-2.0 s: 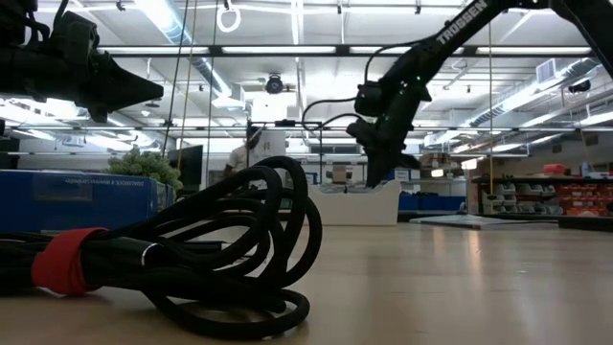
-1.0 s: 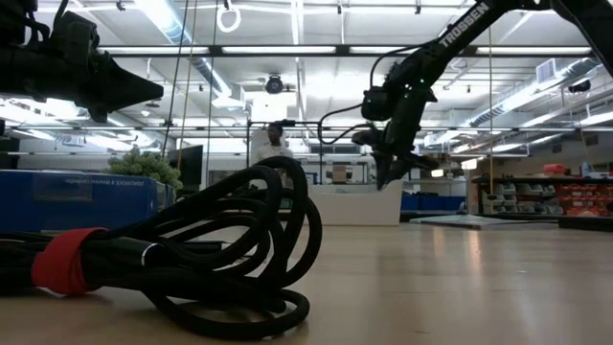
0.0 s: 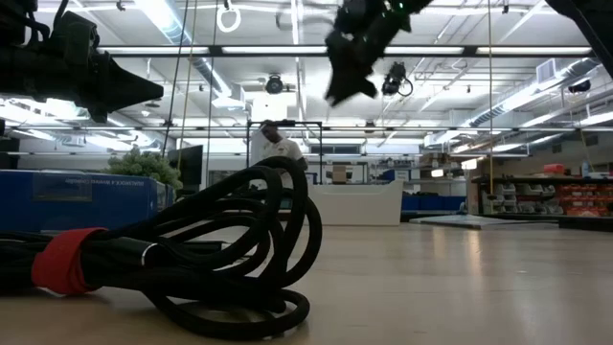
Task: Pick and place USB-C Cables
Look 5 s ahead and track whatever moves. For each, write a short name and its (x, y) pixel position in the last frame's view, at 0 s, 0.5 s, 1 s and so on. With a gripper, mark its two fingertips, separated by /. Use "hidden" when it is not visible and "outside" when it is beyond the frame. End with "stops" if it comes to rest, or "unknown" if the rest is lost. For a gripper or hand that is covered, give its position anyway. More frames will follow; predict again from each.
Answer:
black coiled cable with red strap: (158, 251) (158, 251) (158, 251) (158, 251) (158, 251) (158, 253) (160, 249) (166, 246) (198, 207) (247, 190) (275, 140)
robot's right gripper: (326, 100)/(331, 106) (281, 34)/(283, 47) outside/(270, 7) outside/(308, 30) (249, 79)/(235, 136) (207, 130)/(214, 215) (229, 216)/(226, 249) (255, 260)/(254, 261) (290, 199)/(290, 199) (307, 166)/(307, 166) (309, 118)/(309, 118)

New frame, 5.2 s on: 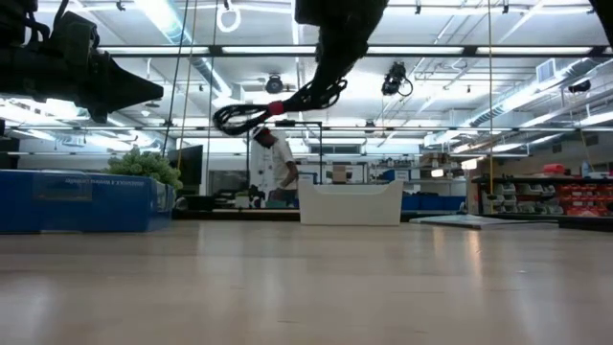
black coiled cable with red strap: (279, 106) (310, 79) (334, 83) (346, 132) (348, 162) (351, 177) (351, 189) stops
robot's right gripper: (312, 95)/(312, 95) (344, 69)/(344, 69) (354, 57)/(354, 57) (361, 117)/(361, 117) (368, 149)/(368, 149) (368, 164)/(368, 164) (381, 174)/(383, 175) (379, 108)/(379, 112) (391, 29)/(390, 36) (432, 21)/(430, 34) (459, 59)/(457, 74)

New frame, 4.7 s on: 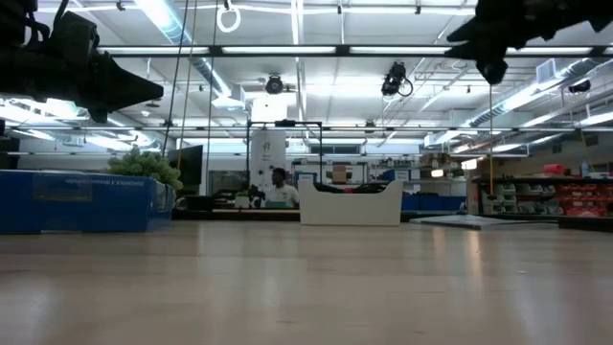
robot's right gripper: (445, 38)/(443, 52) (470, 63)/(468, 77) (476, 87)/(474, 93) (473, 97)/(472, 99) (469, 102)/(468, 103) stops

